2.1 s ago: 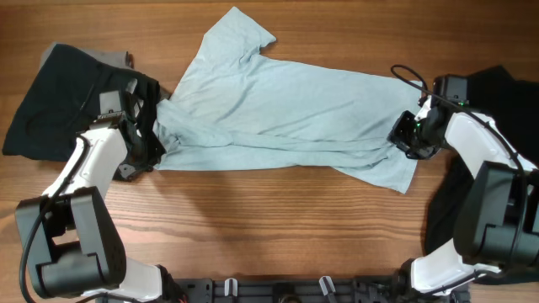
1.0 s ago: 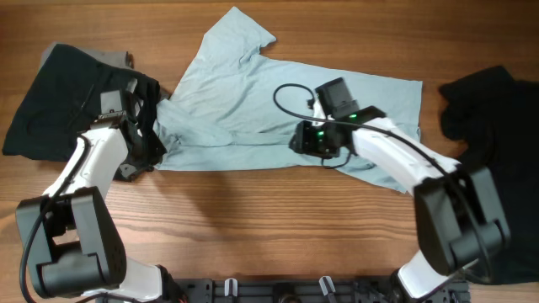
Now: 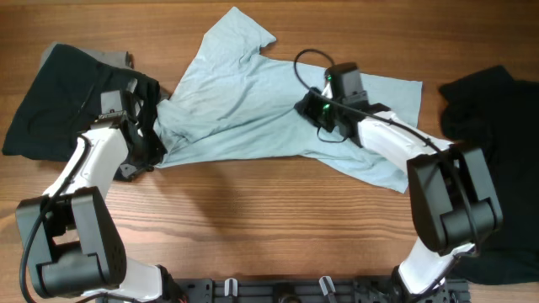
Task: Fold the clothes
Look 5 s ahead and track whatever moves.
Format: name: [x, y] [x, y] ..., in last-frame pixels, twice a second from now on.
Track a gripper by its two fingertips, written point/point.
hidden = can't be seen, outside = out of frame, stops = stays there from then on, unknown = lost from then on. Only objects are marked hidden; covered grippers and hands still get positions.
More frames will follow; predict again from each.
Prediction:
robot's left gripper: [152, 162]/[155, 160] [151, 162]/[156, 159] [148, 172]/[175, 157] [164, 129]/[173, 125] [192, 142]/[208, 136] [197, 134]/[197, 134] [223, 99]/[223, 99] [219, 111]/[240, 108] [228, 102]/[228, 102] [209, 112]/[223, 108] [214, 101]/[215, 101]
robot's right gripper: [296, 104]/[300, 107] [264, 124]/[279, 130] [238, 148]/[259, 148] [297, 125]/[325, 130] [300, 129]/[330, 133] stops

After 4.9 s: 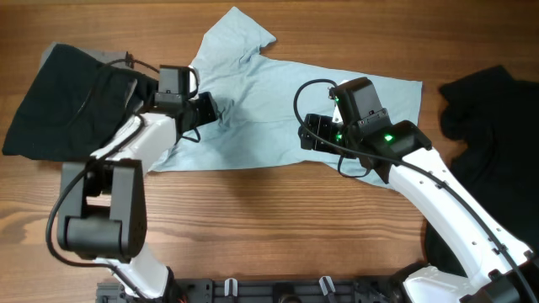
light blue t-shirt: [285, 114] [285, 114] [285, 114] [285, 114] [284, 115] [283, 116] [285, 121] [285, 128] stops
robot's left gripper: [207, 108]/[217, 105] [211, 86]/[226, 82] [162, 148]/[187, 140] [157, 159]/[171, 154] [160, 157]/[160, 157] [154, 149]/[154, 149] [145, 141]/[145, 141] [140, 142]/[140, 142] [139, 143]/[142, 141] [138, 143]/[143, 140] [130, 148]/[151, 134]
robot's right gripper: [301, 131]/[332, 136] [320, 130]/[353, 138] [379, 146]/[408, 162] [377, 154]/[407, 173] [384, 176]/[398, 186] [385, 191]/[386, 192] [420, 190]/[421, 190] [408, 163]/[431, 177] [395, 143]/[412, 153] [396, 155]/[397, 155] [417, 175]/[417, 175]

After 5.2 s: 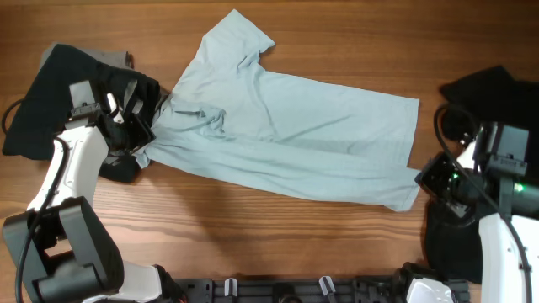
light blue t-shirt: [286, 130] [286, 131] [286, 131] [286, 131] [289, 134] [294, 138] [296, 141] stops
robot's left gripper: [129, 148]/[151, 134] [129, 147]/[151, 134] [137, 146]/[158, 131] [172, 78]/[196, 74] [159, 124]/[188, 115] [152, 127]/[183, 117] [164, 119]/[186, 115] [201, 58]/[225, 61] [208, 43]/[235, 48] [221, 59]/[222, 59] [219, 41]/[219, 41]
robot's right gripper: [422, 178]/[423, 178] [415, 168]/[416, 168] [415, 137]/[430, 154] [421, 103]/[437, 115] [371, 195]/[389, 214] [406, 214]/[406, 214] [409, 190]/[426, 207] [404, 144]/[422, 158] [402, 143]/[420, 157] [403, 142]/[421, 156] [413, 121]/[431, 132]

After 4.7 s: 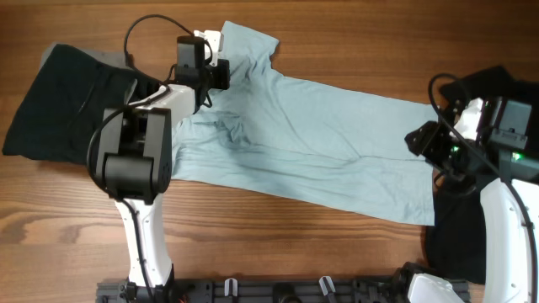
light blue t-shirt: [296, 141] [298, 143] [298, 143] [298, 143] [298, 144] [293, 156] [290, 166] stops
robot's left gripper: [225, 63]/[225, 63] [216, 48]/[216, 48] [215, 57]/[215, 57] [215, 57]/[215, 57] [212, 60]/[212, 60] [191, 104]/[191, 104] [176, 122]/[176, 122] [165, 129]/[185, 128] [171, 82]/[195, 82] [184, 92]/[204, 93] [196, 96]/[196, 96]
robot's right gripper: [408, 136]/[427, 150] [414, 118]/[433, 129] [424, 104]/[447, 118] [426, 112]/[427, 113] [438, 111]/[438, 111] [442, 149]/[443, 149] [445, 176]/[446, 177] [431, 180]/[457, 201] [430, 175]/[457, 197] stops

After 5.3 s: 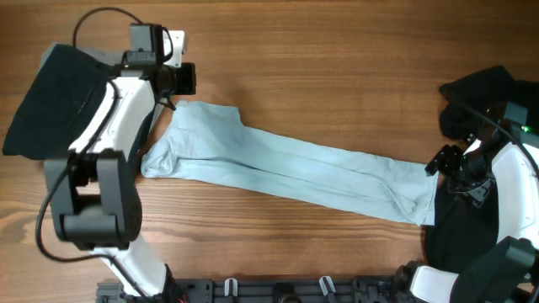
robot's left gripper: [190, 79]/[190, 79] [183, 103]/[198, 103] [190, 97]/[194, 97] [186, 103]/[192, 103] [182, 91]/[198, 91] [189, 97]/[195, 97] [189, 94]/[190, 94] [198, 116]/[198, 116] [247, 142]/[247, 142] [256, 155]/[263, 156] [210, 146]/[226, 148]

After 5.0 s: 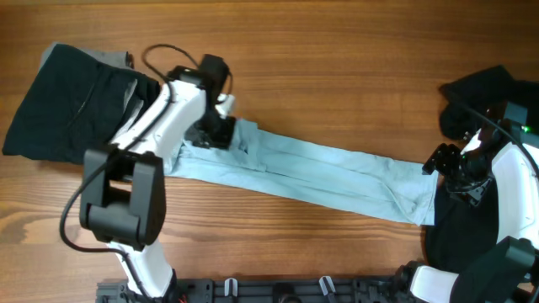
light blue t-shirt: [291, 167] [289, 167] [289, 167] [288, 167] [283, 166] [276, 164] [272, 161] [269, 159] stops
robot's left gripper: [210, 146]/[226, 148] [184, 147]/[184, 147] [167, 147]/[186, 142] [194, 133]/[196, 133] [189, 147]/[192, 146] [188, 147]/[191, 146] [191, 135]/[196, 134] stops
robot's right gripper: [425, 173]/[452, 193] [425, 172]/[452, 193] [412, 174]/[440, 198] [403, 183]/[428, 203] [395, 189]/[405, 200] [415, 184]/[416, 185] [395, 154]/[396, 154] [325, 159]/[326, 159] [298, 167]/[317, 166] [291, 158]/[318, 154] [308, 170]/[308, 170]

